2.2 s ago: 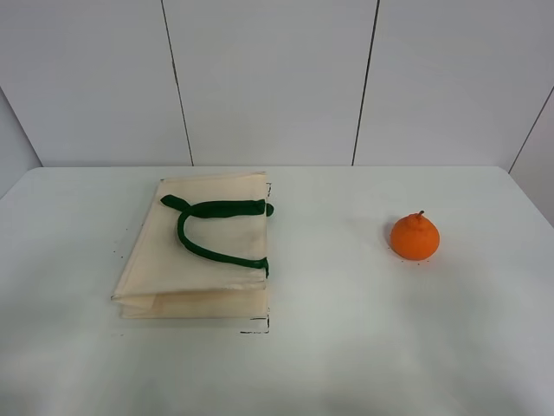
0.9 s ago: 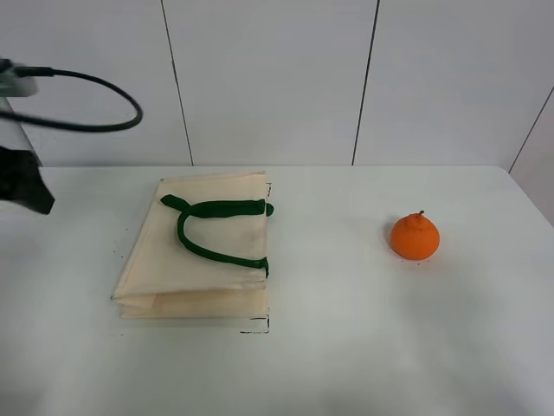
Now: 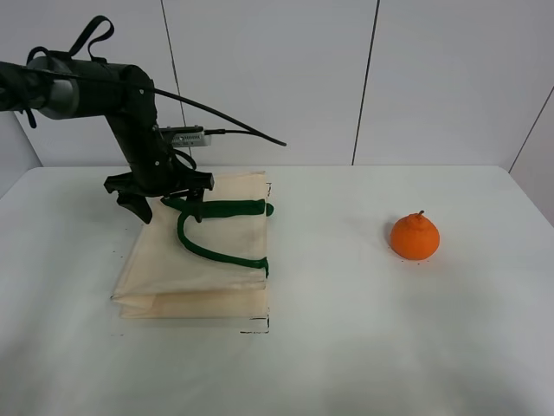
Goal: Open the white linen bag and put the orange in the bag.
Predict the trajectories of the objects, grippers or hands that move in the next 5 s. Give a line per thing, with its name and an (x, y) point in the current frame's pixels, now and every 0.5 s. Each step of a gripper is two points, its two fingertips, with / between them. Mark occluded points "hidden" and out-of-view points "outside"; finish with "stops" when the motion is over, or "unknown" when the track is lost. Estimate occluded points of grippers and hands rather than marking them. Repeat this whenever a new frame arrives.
white linen bag with green handles: (201, 246) (201, 246) (201, 246) (203, 246) (205, 243) (204, 237) (204, 231) (203, 225) stops
orange: (415, 237) (415, 237) (415, 237) (415, 237) (415, 237) (415, 237) (415, 237) (415, 237) (415, 237) (417, 236) (371, 183)
left gripper: (148, 224)/(199, 222) (166, 233)/(212, 231) (171, 244)/(212, 243) (183, 243)/(195, 242) (178, 160)/(186, 161) (171, 122)/(179, 123) (165, 96)/(172, 97) (158, 70)/(166, 71) (157, 65)/(164, 66) stops
right gripper: outside outside outside outside outside outside outside (403, 210)/(454, 205) (395, 232)/(444, 227) (392, 245)/(441, 238) (353, 190)/(396, 182)

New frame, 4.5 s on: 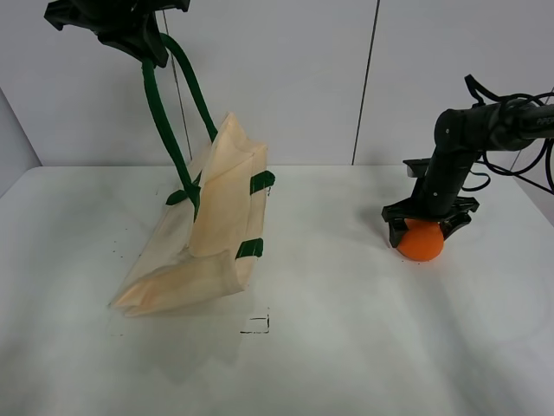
orange: (419, 238) (373, 185) (327, 131) (255, 152) (211, 203) (193, 242) stops
right gripper: (394, 247)/(443, 240) (355, 192)/(397, 184) (316, 138)/(352, 128) (249, 157)/(277, 147) (222, 194)/(257, 183) (230, 212)/(279, 199) (290, 195)/(338, 182) (375, 178)/(424, 173) (427, 188)/(482, 184) (462, 217)/(524, 211) (532, 298)/(552, 293)

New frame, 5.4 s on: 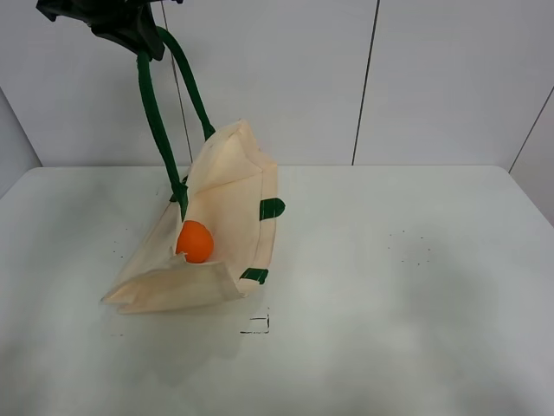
white linen bag with green handles: (208, 227) (209, 229) (208, 241) (208, 246) stops
left gripper: (151, 58)/(160, 59) (157, 65)/(165, 66) (172, 122)/(194, 125) (167, 168)/(208, 173) (120, 186)/(166, 187) (69, 197)/(122, 195) outside outside outside outside outside

